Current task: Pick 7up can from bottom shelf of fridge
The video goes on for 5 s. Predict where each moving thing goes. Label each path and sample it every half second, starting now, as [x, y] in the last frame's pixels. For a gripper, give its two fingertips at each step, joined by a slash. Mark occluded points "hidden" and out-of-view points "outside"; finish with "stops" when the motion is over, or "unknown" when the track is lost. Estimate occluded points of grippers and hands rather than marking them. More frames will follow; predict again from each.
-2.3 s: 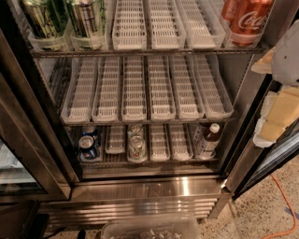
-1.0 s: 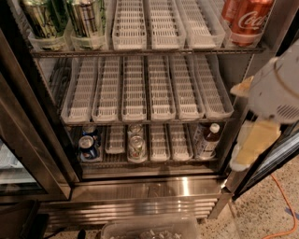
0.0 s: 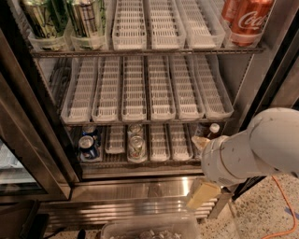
robot gripper: [192, 139]/[188, 210] [180, 152]/[176, 221] [167, 162]/[161, 227] [159, 164]/[152, 226] [156, 165]/[148, 225] [157, 166]/[141, 223] [154, 168]/[130, 221] [155, 161]/[125, 207] [157, 155]/[121, 193] [159, 154]/[122, 191] [158, 153]/[119, 188]

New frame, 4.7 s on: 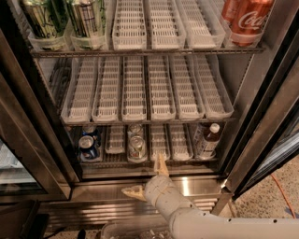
robot gripper: [160, 154]/[122, 190] [157, 153]/[117, 186] [156, 153]/[114, 183] [156, 153]/[113, 179] [155, 153]/[114, 175] [154, 151]/[116, 170] [152, 149]/[119, 165] [153, 149]/[120, 164] [152, 148]/[122, 160] [152, 146]/[124, 155] [152, 145]/[125, 153]

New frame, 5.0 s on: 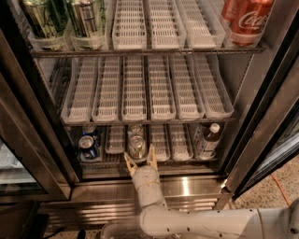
silver-green 7up can: [137, 148] [137, 148] [137, 148] [137, 148] [137, 148] [136, 148] [132, 145] [132, 148] [135, 155] [137, 159] [141, 157]
silver-green 7up can: [135, 134] [135, 134] [135, 134] [135, 134] [135, 134] [135, 134] [135, 135] [135, 136] [136, 142] [136, 146] [136, 148]
robot gripper: [152, 145]/[125, 153] [151, 144]/[125, 152] [150, 142]/[124, 150] [148, 143]/[126, 150] [147, 143]/[126, 150] [146, 142]/[125, 149] [142, 140]/[120, 147] [143, 142]/[121, 150] [146, 149]/[122, 156] [148, 153]/[124, 161] [153, 152]/[129, 162]

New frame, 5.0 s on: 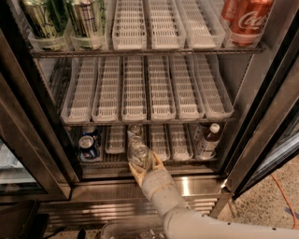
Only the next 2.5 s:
silver-green 7up can: [141, 157] [153, 144] [149, 147] [147, 153] [143, 162] [138, 167]
robot gripper: [153, 152]/[129, 162] [165, 137]/[141, 152] [161, 140]/[137, 155] [158, 145]/[136, 162] [153, 154]/[132, 172] [148, 159]/[127, 178]

